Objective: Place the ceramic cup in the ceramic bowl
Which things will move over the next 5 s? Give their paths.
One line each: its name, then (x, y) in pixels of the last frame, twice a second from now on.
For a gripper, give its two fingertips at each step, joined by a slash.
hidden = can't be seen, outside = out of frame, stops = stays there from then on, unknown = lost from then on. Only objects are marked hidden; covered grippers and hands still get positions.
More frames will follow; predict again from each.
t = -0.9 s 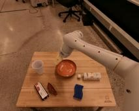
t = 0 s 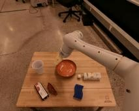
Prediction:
translucent white cup: (38, 67) (38, 67) (38, 67) (38, 67) (38, 67) (38, 67) (38, 67) (39, 68) (41, 65) (44, 62) (53, 58)
robot's right gripper: (55, 63)/(64, 55) (55, 63)/(64, 55) (55, 63)/(64, 55) (54, 64)/(63, 55) (47, 63)/(57, 54) (40, 63)/(50, 55) (37, 64)/(46, 56) (38, 66)/(44, 60) (40, 64)/(42, 63) (47, 58)/(47, 57) (56, 53)/(57, 52)

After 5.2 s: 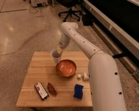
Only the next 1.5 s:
translucent white cup: (56, 56) (61, 62) (63, 66) (65, 65)
robot's right gripper: (59, 53)/(59, 52) (63, 59)/(64, 58) (62, 65)/(68, 60) (62, 63)/(70, 56)

